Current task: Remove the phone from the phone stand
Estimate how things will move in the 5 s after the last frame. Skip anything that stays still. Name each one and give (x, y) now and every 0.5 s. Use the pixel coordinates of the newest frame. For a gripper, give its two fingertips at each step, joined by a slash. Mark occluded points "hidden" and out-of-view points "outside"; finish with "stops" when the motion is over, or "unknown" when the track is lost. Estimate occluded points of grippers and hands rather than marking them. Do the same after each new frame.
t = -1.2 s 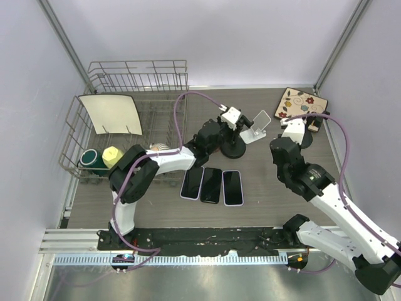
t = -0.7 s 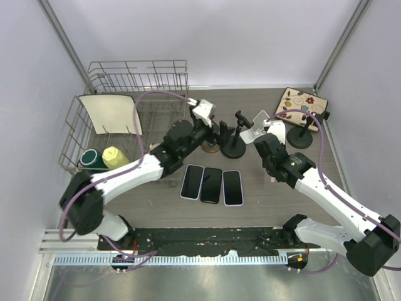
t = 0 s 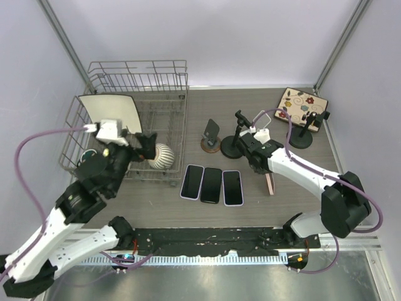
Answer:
pink-cased phone: (269, 180) (266, 177) (264, 178) (261, 181) (260, 183) (264, 185) (268, 187) (261, 191) (261, 189) (257, 190) (247, 194)
robot's left gripper: (128, 129)/(155, 132) (103, 147)/(131, 146) (103, 147)/(131, 146) (108, 145)/(136, 145) stops
robot's right gripper: (268, 169)/(271, 169) (264, 167)/(268, 166) (251, 171)/(263, 170) (243, 175)/(259, 174) (240, 175)/(256, 175) (243, 175)/(259, 176) (249, 176)/(265, 178) (242, 174)/(257, 177) (252, 169)/(271, 176) (254, 176)/(270, 187) (237, 185)/(253, 194)

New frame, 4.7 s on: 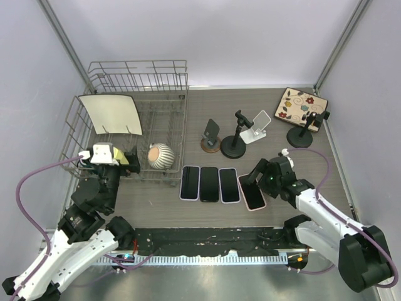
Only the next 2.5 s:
pink-cased phone: (252, 192) (243, 195) stops
robot's left gripper: (108, 145)/(135, 145) (108, 145)/(135, 145) (108, 141)/(134, 138) (81, 150)/(106, 141) (77, 154)/(101, 145) (78, 153)/(102, 145)
robot's right gripper: (246, 179)/(261, 189) (242, 177)/(260, 185) (283, 139)/(306, 149) (326, 145)/(349, 158) (320, 146)/(343, 159) (319, 145)/(342, 159)

